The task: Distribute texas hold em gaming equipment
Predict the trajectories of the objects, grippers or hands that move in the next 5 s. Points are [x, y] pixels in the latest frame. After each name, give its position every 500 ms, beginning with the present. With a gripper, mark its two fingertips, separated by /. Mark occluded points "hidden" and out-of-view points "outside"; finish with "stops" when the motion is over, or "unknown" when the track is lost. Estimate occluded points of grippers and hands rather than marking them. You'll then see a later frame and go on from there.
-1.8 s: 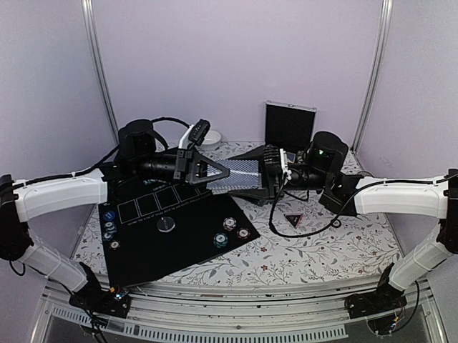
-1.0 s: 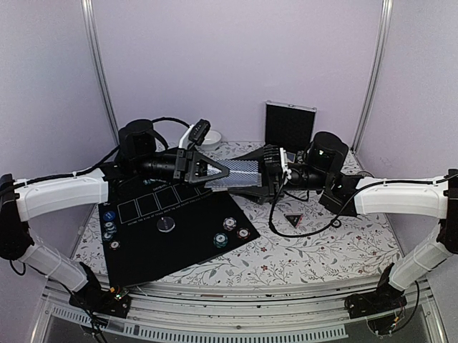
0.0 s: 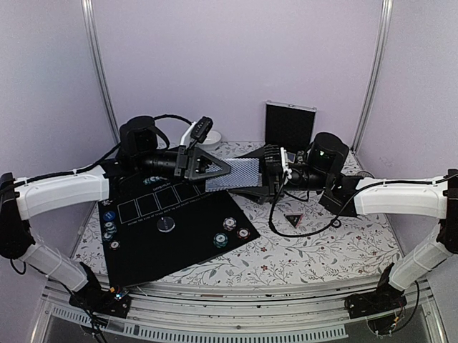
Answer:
robot's left gripper: [231, 174]/[230, 170] [232, 174]/[231, 169] [230, 174]/[231, 170] [228, 169]/[231, 167] [223, 172]/[227, 170] [220, 167]/[224, 165] [212, 157]/[217, 157] [184, 119]/[187, 130] [201, 159]/[200, 175] [211, 177]/[208, 190] [213, 176]/[212, 183]
robot's right gripper: [229, 188]/[230, 162] [230, 188]/[231, 163] [231, 191]/[232, 166] [233, 188]/[234, 164] [236, 187]/[238, 163] [237, 185]/[239, 161] [237, 184]/[239, 160] [238, 187]/[239, 162] [239, 192]/[238, 167] stops

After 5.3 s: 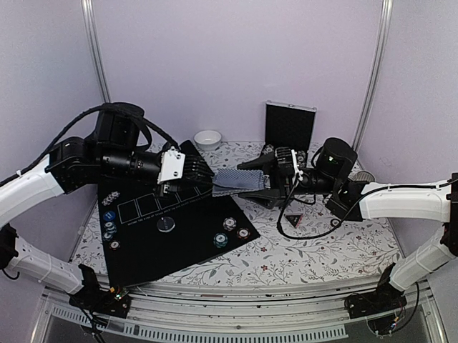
deck of blue-backed playing cards: [239, 182] [239, 183] [240, 182] [240, 180] [244, 174] [249, 175] [250, 176] [251, 176] [252, 175] stops
blue-backed playing card: [237, 179] [237, 178] [238, 173] [229, 147] [196, 132] [163, 143] hidden hidden hidden hidden [132, 178]
blue-backed playing card: hidden [238, 182] [239, 180] [238, 179] [243, 173] [246, 174] [248, 175] [249, 175] [250, 174] stops
robot's left gripper: [214, 176]/[213, 185] [217, 181]/[216, 187] [216, 179]/[216, 179] [206, 156]/[206, 156] [185, 145]/[185, 145] [153, 152]/[153, 152] [140, 173]/[140, 173] [127, 178]/[127, 178] [128, 176]/[128, 176] [130, 179]/[130, 179] [133, 180]/[133, 180]
robot's right gripper: [239, 192]/[239, 168] [239, 193]/[238, 168] [240, 192]/[239, 167] [240, 190]/[240, 165] [246, 184]/[246, 158] [249, 186]/[249, 160] [250, 188]/[251, 162] [251, 188]/[251, 163] [253, 186]/[253, 161] stops

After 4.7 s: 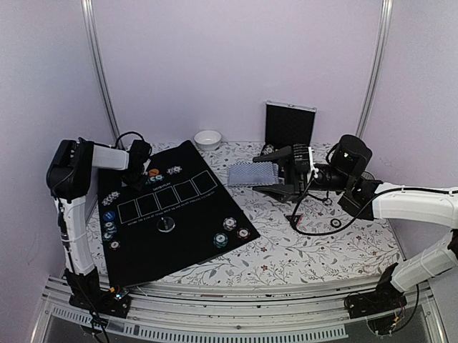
robot's left gripper: [131, 182]/[131, 182] [133, 180]/[135, 182] [130, 171]/[139, 176] [181, 131]/[190, 148] [225, 139]/[218, 182] [245, 168]/[231, 209] [251, 178]/[241, 207] [247, 176]/[239, 204] [242, 170]/[235, 201] [227, 166]/[224, 185] [230, 170]/[228, 184]

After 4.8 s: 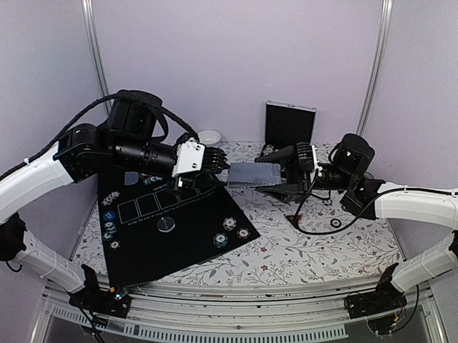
robot's left gripper: [229, 169]/[227, 184] [229, 169]/[228, 181] [229, 167]/[228, 177] [231, 166]/[230, 174] [236, 174]/[236, 174] [243, 179]/[242, 186] [236, 164]/[235, 178] [233, 153]/[234, 164] [227, 144]/[228, 166] [232, 165]/[232, 176] [223, 145]/[223, 156]

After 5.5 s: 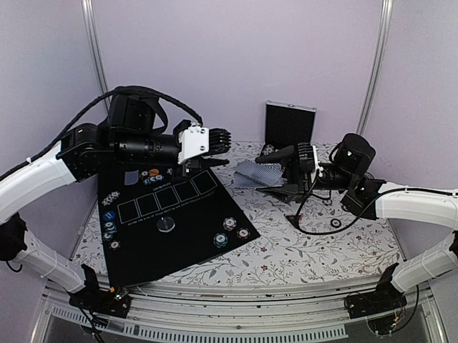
robot's left gripper: [227, 150]/[228, 162] [230, 154]/[230, 165] [230, 161]/[229, 172] [229, 160]/[229, 171] [232, 155]/[232, 167] [233, 156]/[232, 170] [233, 158]/[232, 172] [233, 160]/[232, 174] [237, 161]/[236, 177] [237, 149]/[234, 175] [238, 152]/[225, 191]

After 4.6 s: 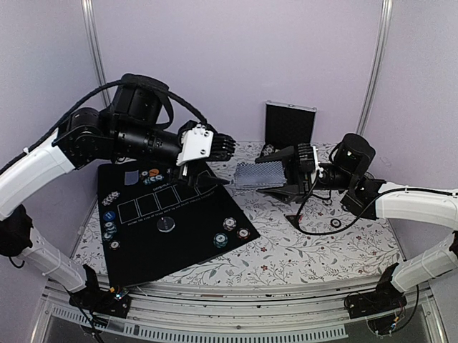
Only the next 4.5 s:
blue-backed playing card: [260, 174] [262, 175] [262, 175] [261, 175] [260, 174] [260, 172] [261, 171] [258, 166] [251, 144] [228, 103]
robot's left gripper: [234, 151]/[229, 183] [243, 158]/[229, 196] [257, 177]/[244, 205] [251, 177]/[241, 204] [247, 172]/[237, 201] [238, 166]/[231, 193] [232, 169]/[230, 178] [232, 167]/[232, 167] [227, 152]/[227, 152] [186, 110]/[186, 110]

